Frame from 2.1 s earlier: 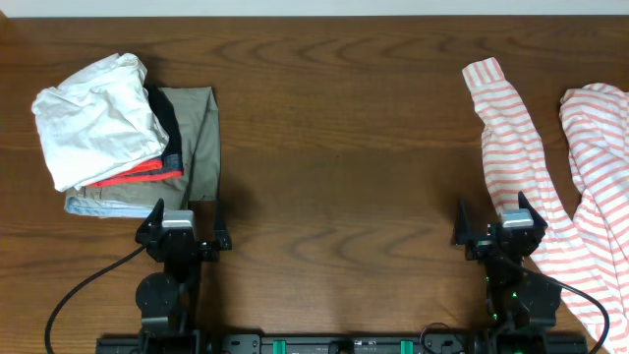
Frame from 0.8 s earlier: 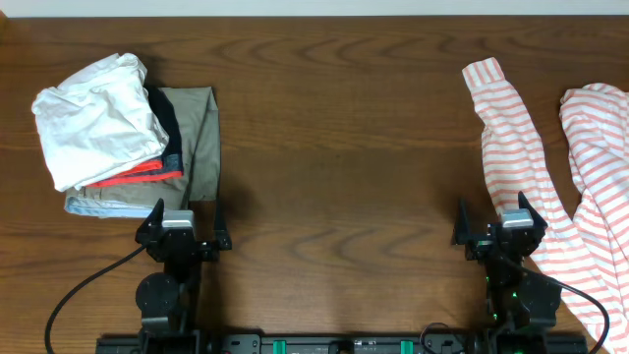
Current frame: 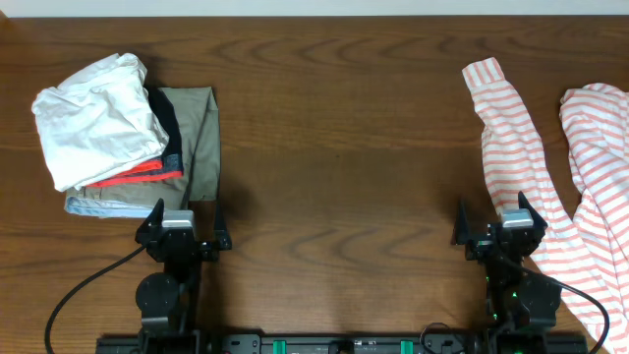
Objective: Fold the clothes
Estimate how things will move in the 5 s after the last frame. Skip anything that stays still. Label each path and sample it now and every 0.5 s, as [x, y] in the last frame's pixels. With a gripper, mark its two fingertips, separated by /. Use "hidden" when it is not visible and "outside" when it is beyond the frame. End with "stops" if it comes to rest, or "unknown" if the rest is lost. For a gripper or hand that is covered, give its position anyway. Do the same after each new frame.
pink and white striped shirt: [575, 192] [575, 192] [575, 192] [575, 192] [575, 192] [575, 192] [574, 190] [571, 187] [561, 183] [541, 178] [522, 173]
robot's left gripper: [166, 199]/[219, 200] [166, 199]/[219, 200] [172, 203]/[223, 202] [166, 181]/[219, 179] [168, 162]/[221, 159] [169, 161]/[221, 158] [169, 161]/[222, 158] [168, 159]/[221, 156] [165, 149]/[219, 146] [172, 137]/[224, 136] [198, 145]/[245, 146]
robot's right gripper: [460, 199]/[516, 194] [460, 199]/[516, 194] [461, 200]/[515, 199] [481, 211]/[537, 222] [519, 213]/[564, 250] [568, 242]/[597, 290] [564, 248]/[590, 290] [570, 255]/[570, 255] [523, 130]/[523, 130] [480, 126]/[507, 136] [458, 186]/[487, 191]

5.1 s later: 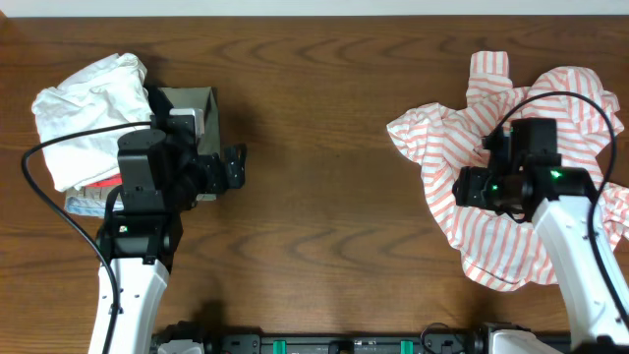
pink and white striped shirt: [519, 172] [517, 173] [512, 174] [477, 171] [434, 167] [434, 167] [434, 167] [428, 168] [414, 169] [394, 172] [391, 173]
robot's left gripper: [198, 145]/[245, 146] [199, 146]/[246, 147] [199, 146]/[246, 147] [200, 146]/[246, 147] [218, 146]/[264, 151] [281, 185]/[319, 181] [294, 187]/[329, 175] [313, 181]/[314, 180] [243, 130]/[244, 130] [222, 137]/[223, 136] [215, 139]/[216, 139]
robot's right gripper: [455, 188]/[484, 193] [433, 207]/[463, 208] [414, 191]/[414, 191] [340, 113]/[363, 104] [422, 146]/[458, 144] [482, 158]/[521, 166] [481, 159]/[520, 167] [482, 158]/[518, 165] [480, 171]/[518, 179] [489, 200]/[527, 212] [489, 172]/[528, 189]

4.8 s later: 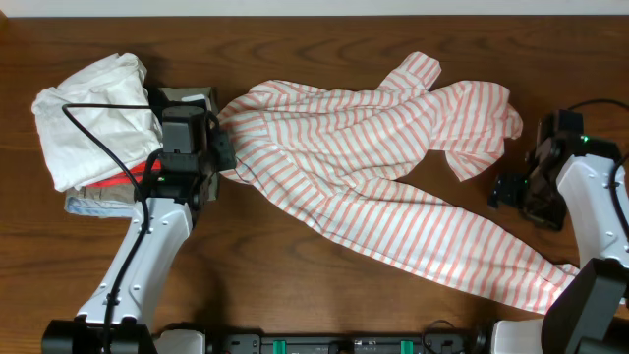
pink and white striped shirt: [391, 173] [391, 173] [395, 173] [410, 174] [405, 179] [405, 179] [405, 179] [407, 181] [411, 185] stops
robot's right gripper: [493, 205]/[533, 222] [481, 137]/[516, 152] [487, 141]/[487, 141] [580, 100]/[606, 107] [540, 110]/[567, 117] [453, 99]/[481, 102] [466, 108]/[468, 108] [511, 115]/[511, 115] [530, 190]/[555, 200] [539, 150]/[564, 161] [516, 164]/[519, 165]

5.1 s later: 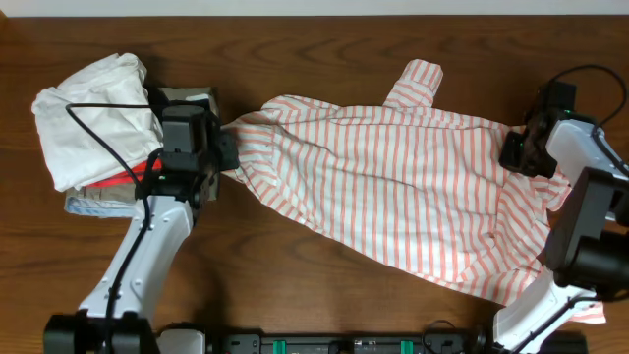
pink and white striped shirt: [413, 187] [423, 179] [424, 177] [425, 177] [425, 177] [425, 177] [423, 173] [427, 166] [434, 158] stops
robot's left gripper: [222, 138]/[223, 137] [238, 123]/[239, 122] [239, 118]/[239, 118] [239, 138]/[240, 138] [239, 142]/[240, 141] [239, 142]/[241, 141] [217, 156]/[258, 154] [219, 159]/[260, 157] [239, 159]/[279, 160] [260, 169]/[299, 171] [261, 187]/[298, 178]
robot's right gripper: [514, 166]/[517, 167] [517, 126]/[525, 129] [538, 120]/[567, 140] [542, 165]/[583, 191] [520, 189]/[552, 210] [532, 200]/[532, 200] [562, 147]/[562, 147] [591, 59]/[591, 59] [612, 31]/[612, 31] [621, 17]/[621, 17] [616, 25]/[616, 25]

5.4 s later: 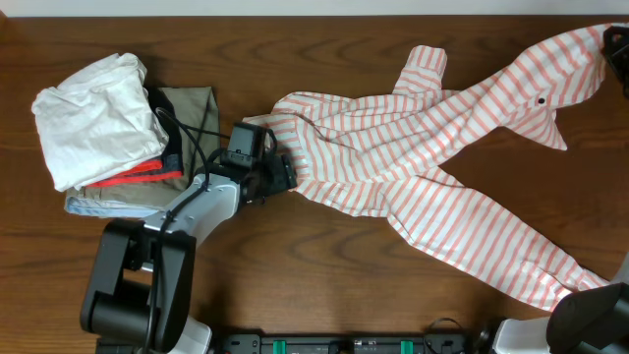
pink and white striped shirt: [438, 159] [437, 161] [437, 162] [438, 162] [435, 165] [434, 165] [434, 165] [434, 165] [434, 165] [427, 160] [407, 153]
robot's left gripper: [268, 182]/[296, 174] [274, 168]/[294, 162] [281, 164]/[282, 164] [269, 121]/[270, 121] [261, 148]/[262, 148] [264, 184]/[281, 177] [266, 196]/[284, 184] [269, 193]/[287, 178] [282, 164]/[282, 164] [261, 93]/[262, 93] [230, 77]/[231, 77]
robot's right gripper: [612, 30]/[612, 30] [610, 37]/[610, 37] [606, 48]/[606, 48] [605, 49]/[605, 49] [599, 62]/[599, 62] [599, 67]/[599, 67] [600, 68]/[600, 68] [598, 70]/[598, 70] [597, 73]/[597, 73] [604, 70]/[604, 70] outside

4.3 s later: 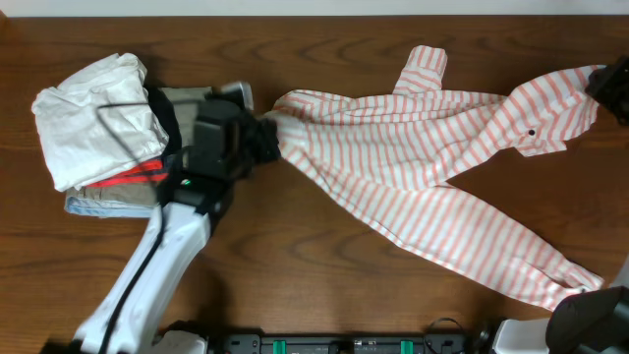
pink and white striped shirt: [434, 163] [415, 155] [397, 145] [389, 108] [381, 88] [379, 136] [379, 149] stops
robot's left gripper: [273, 119]/[273, 119] [250, 91]/[251, 91] [228, 64]/[229, 65] [247, 26]/[248, 26] outside [226, 141]/[227, 141] [225, 177]/[226, 177] [235, 200]/[249, 196] [245, 205]/[260, 201] [238, 217]/[257, 210] [239, 209]/[258, 202]
robot's right gripper: [597, 73]/[597, 73] [625, 78]/[625, 78] outside [593, 35]/[593, 35] [588, 36]/[588, 36] [590, 163]/[590, 163] [576, 209]/[576, 209] stops

